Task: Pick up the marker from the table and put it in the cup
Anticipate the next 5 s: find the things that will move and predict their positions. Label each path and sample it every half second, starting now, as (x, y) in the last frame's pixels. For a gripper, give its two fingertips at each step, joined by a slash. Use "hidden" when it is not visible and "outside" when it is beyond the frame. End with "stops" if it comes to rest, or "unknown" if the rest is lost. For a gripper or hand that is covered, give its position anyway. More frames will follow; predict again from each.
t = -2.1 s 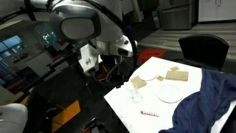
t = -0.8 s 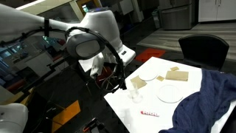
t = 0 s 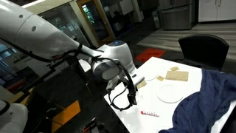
white marker with red cap: (150, 114) (150, 114) (150, 114) (150, 114) (150, 114) (150, 114) (150, 114) (150, 114) (147, 110) (143, 102) (140, 93)
gripper: (136, 103)/(136, 91) (142, 113)/(142, 100) (142, 115)/(142, 103) (143, 115)/(143, 103) (144, 115)/(144, 103) (147, 116)/(147, 104) (149, 117)/(149, 109) (151, 117)/(151, 112) (149, 112)/(149, 109) (144, 103)/(144, 101) (143, 94)/(142, 92)

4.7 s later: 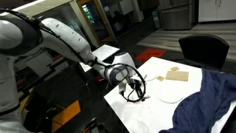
white marker with red cap: (142, 99) (139, 90) (138, 84) (139, 81) (139, 79) (138, 76) hidden hidden hidden (133, 77) hidden
gripper: (144, 100)/(143, 98) (142, 90)/(141, 89) (140, 83)/(139, 82) (140, 82)/(139, 81) (143, 78)/(141, 77) (140, 75)/(138, 75) (139, 72)/(136, 72) (133, 71)/(131, 71) (131, 73)/(129, 73) (132, 71)/(129, 72) (126, 71)/(124, 72)

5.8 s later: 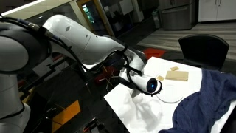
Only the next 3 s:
gripper: (125, 76)/(123, 78) (127, 78)/(125, 79) (128, 80)/(127, 81) (131, 82)/(127, 84) (134, 81)/(125, 85) (131, 74)/(123, 79) (127, 67)/(118, 72)

